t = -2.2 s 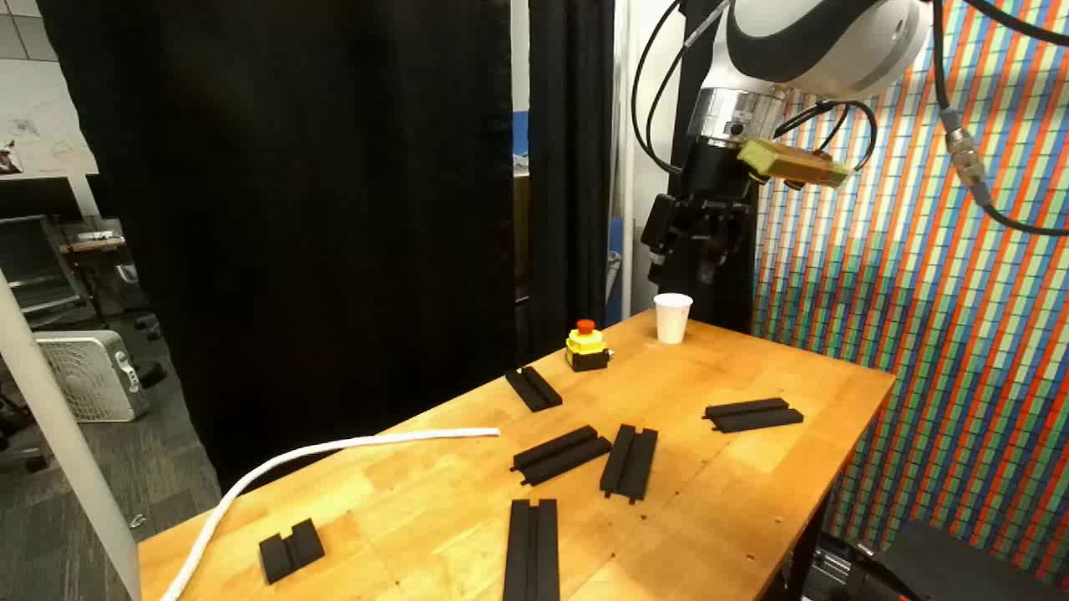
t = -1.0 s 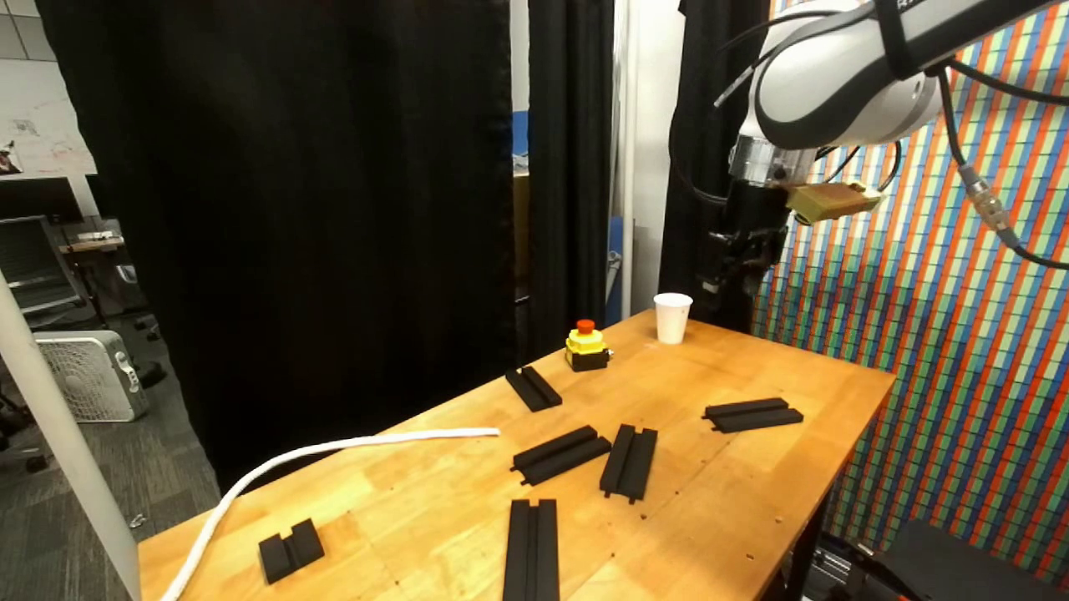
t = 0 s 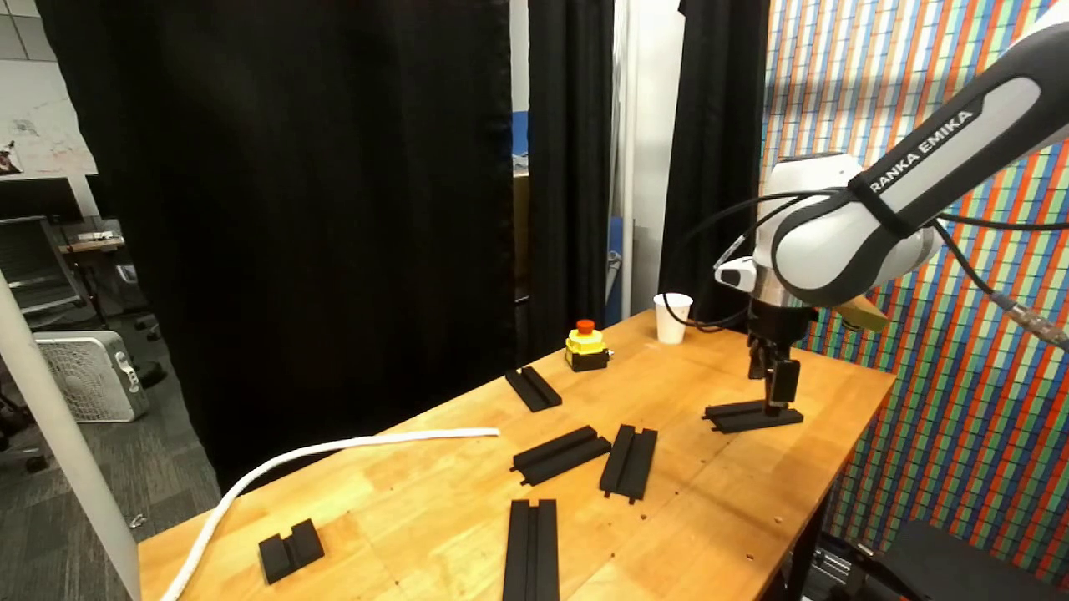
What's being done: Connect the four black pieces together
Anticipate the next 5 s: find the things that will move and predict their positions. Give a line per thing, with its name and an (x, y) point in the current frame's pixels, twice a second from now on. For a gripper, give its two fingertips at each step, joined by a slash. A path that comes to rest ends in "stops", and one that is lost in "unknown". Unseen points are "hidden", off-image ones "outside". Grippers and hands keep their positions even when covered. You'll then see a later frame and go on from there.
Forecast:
black track piece: (753, 414) (753, 414) (753, 414) (753, 414) (757, 414) (761, 414) (765, 414) (765, 414) (762, 410) (749, 400) (732, 387)
gripper: (755, 378)/(771, 413) (731, 389)/(762, 424) (728, 387)/(764, 420) (737, 388)/(767, 419) (745, 390)/(773, 419) (754, 394)/(780, 420) (758, 398)/(784, 421) (761, 404)/(787, 426) (760, 406)/(777, 423) (752, 396)/(768, 412) (727, 381)/(746, 399)

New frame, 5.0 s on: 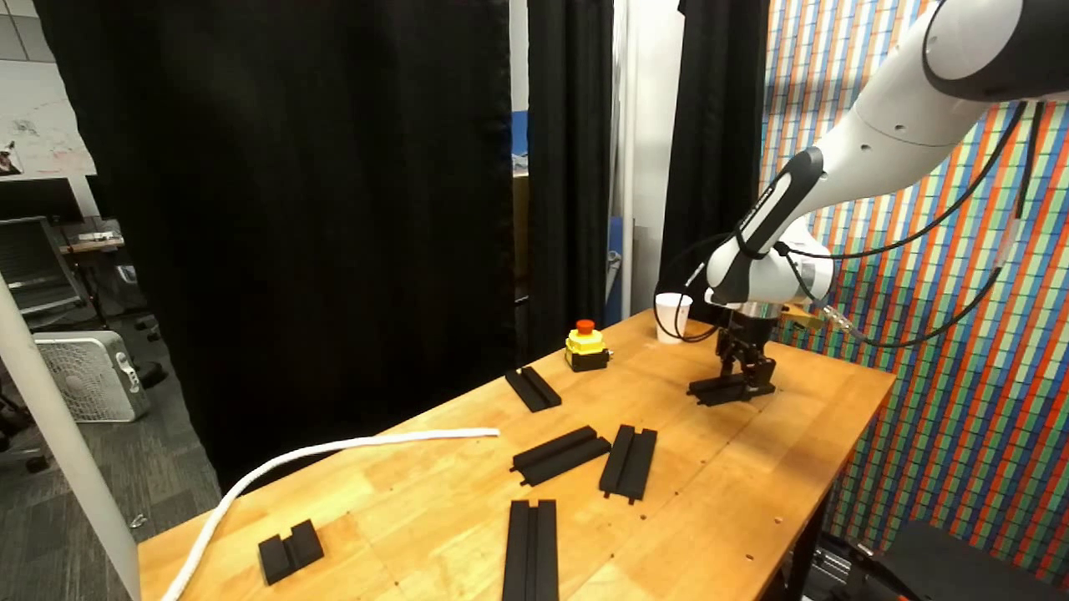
black track piece: (732, 387) (714, 383) (713, 377) (714, 371) (717, 368) (720, 367) (720, 367) (720, 367) (720, 367) (720, 367) hidden
gripper: (727, 381)/(746, 399) (712, 376)/(735, 391) (709, 372)/(734, 385) (709, 366)/(736, 378) (712, 361)/(740, 374) (713, 353)/(748, 368) (696, 344)/(731, 361) (663, 377)/(703, 396) (645, 419)/(696, 441) (634, 439)/(689, 462) (623, 455)/(681, 475)

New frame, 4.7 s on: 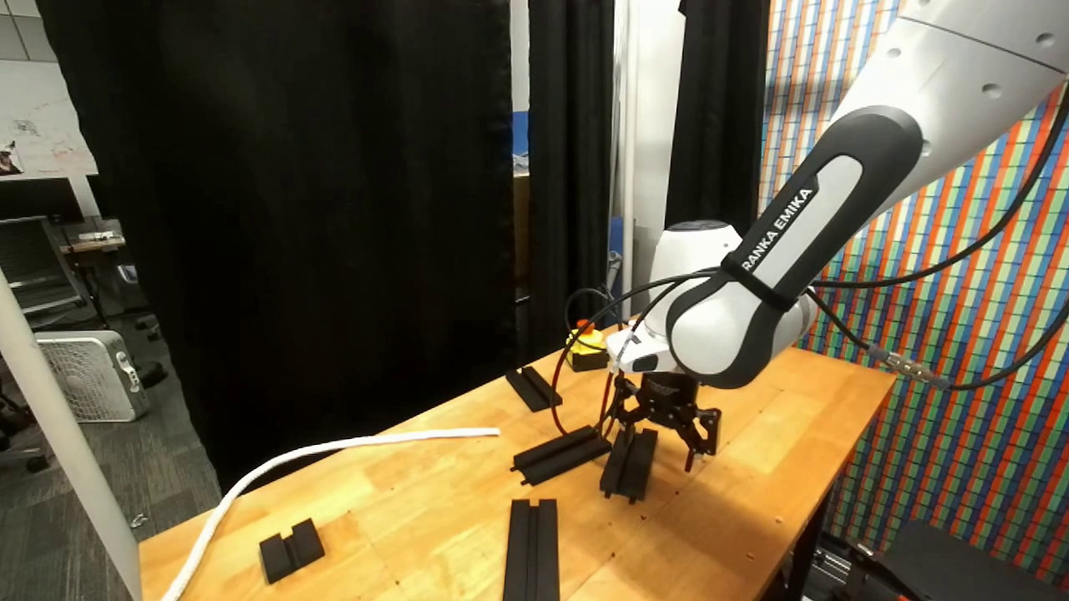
black track piece: (630, 462) (630, 462) (630, 462) (630, 462) (630, 462) (630, 461) (636, 446) (651, 412) (660, 392) stops
gripper: (630, 444)/(686, 466) (622, 459)/(681, 477) (613, 464)/(671, 477) (603, 453)/(658, 466) (603, 458)/(657, 471) (608, 461)/(650, 470) (617, 447)/(656, 456) (641, 407)/(676, 418) (644, 387)/(676, 398) (644, 386)/(673, 398) (656, 382)/(682, 395)

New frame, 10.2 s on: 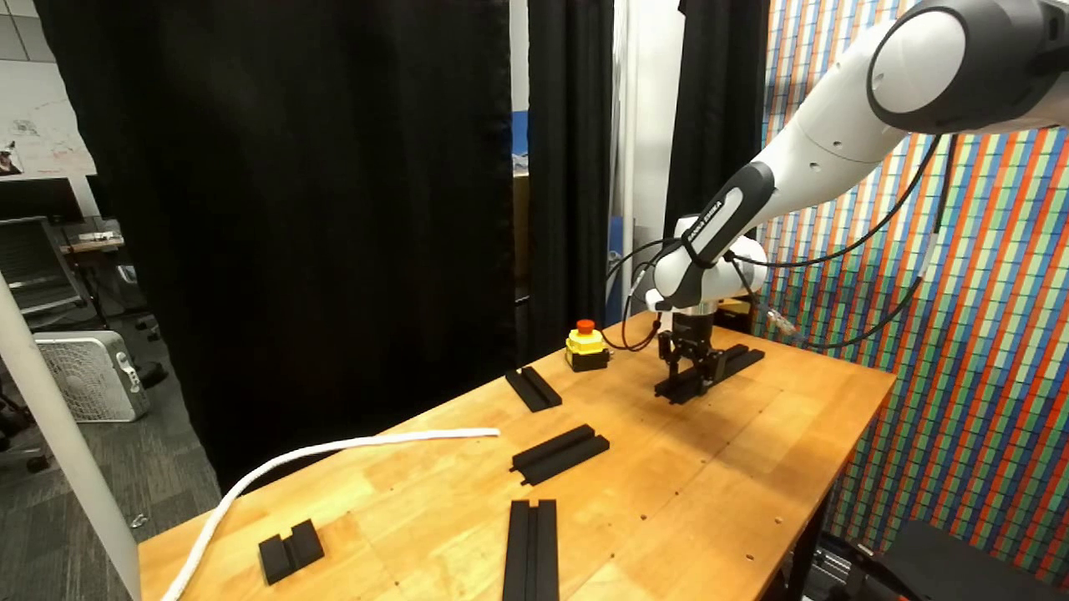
black track piece: (560, 454) (560, 454) (560, 454) (560, 454) (560, 454) (560, 454) (560, 454) (560, 454) (560, 454) (560, 454) (578, 441)
gripper: (676, 381)/(703, 393) (674, 373)/(708, 390) (663, 356)/(693, 375) (630, 384)/(656, 407) (590, 411)/(619, 437) (576, 419)/(606, 449) (571, 428)/(602, 459) (565, 436)/(596, 466) (559, 431)/(589, 461) (559, 434)/(589, 462) (560, 434)/(583, 456)

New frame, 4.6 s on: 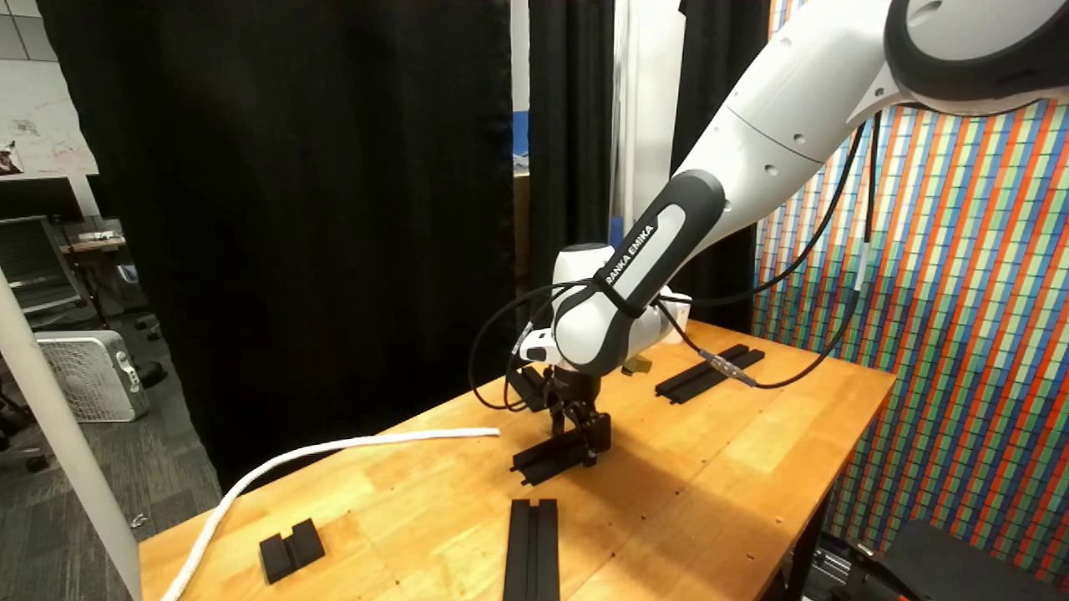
black track piece: (560, 454) (583, 438) (606, 422) (629, 407) (638, 406) stops
gripper: (559, 435)/(590, 464) (562, 432)/(584, 453) (591, 415)/(612, 434) (630, 397)/(651, 414) (639, 396)/(663, 411) stops

